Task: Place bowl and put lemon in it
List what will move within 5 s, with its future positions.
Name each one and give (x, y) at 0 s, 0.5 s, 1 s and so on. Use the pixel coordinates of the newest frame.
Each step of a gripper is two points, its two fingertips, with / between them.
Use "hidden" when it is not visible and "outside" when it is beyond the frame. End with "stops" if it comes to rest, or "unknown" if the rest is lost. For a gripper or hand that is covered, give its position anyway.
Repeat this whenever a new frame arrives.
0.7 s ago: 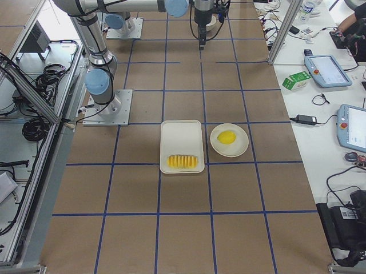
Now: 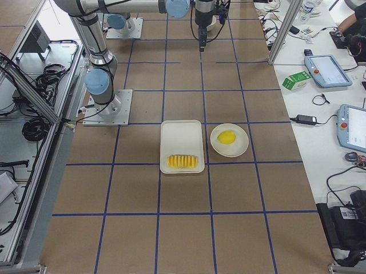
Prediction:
yellow lemon: (226, 138) (226, 138) (226, 138) (226, 138) (226, 138) (227, 136) (228, 131) (229, 127) (229, 117) (223, 93) (218, 69)
white bowl: (206, 23) hidden hidden (206, 23) (206, 23) (206, 24) (205, 27) (205, 31) (205, 35) (204, 43) (203, 51)
right gripper: (202, 52)/(202, 47) (206, 65)/(206, 59) (214, 90)/(214, 83) (224, 123)/(223, 115) (226, 135)/(225, 126) (227, 141)/(227, 132) (227, 137)/(227, 128) (227, 132)/(227, 124) (226, 122)/(226, 115) (221, 98)/(221, 92) (215, 74)/(216, 68)
left gripper: outside outside outside (206, 20)/(206, 17) (205, 22)/(205, 19) (205, 24)/(205, 21) (204, 26)/(204, 24) (204, 29)/(204, 27) (204, 32)/(204, 29) (205, 36)/(205, 33) (206, 40)/(206, 37)

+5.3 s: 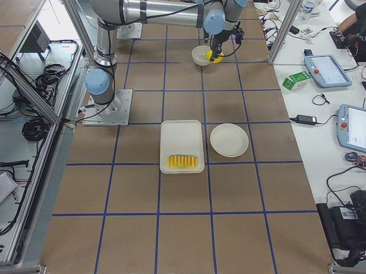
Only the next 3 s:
yellow lemon: (214, 56) (212, 51) (210, 46) (207, 49) (205, 54) (204, 56) (204, 56)
right gripper: (212, 60)/(213, 55) (210, 55)/(211, 50) (209, 50)/(209, 45) (205, 53)/(206, 48) (203, 57)/(203, 52) (203, 57)/(203, 52) (205, 55)/(205, 50)

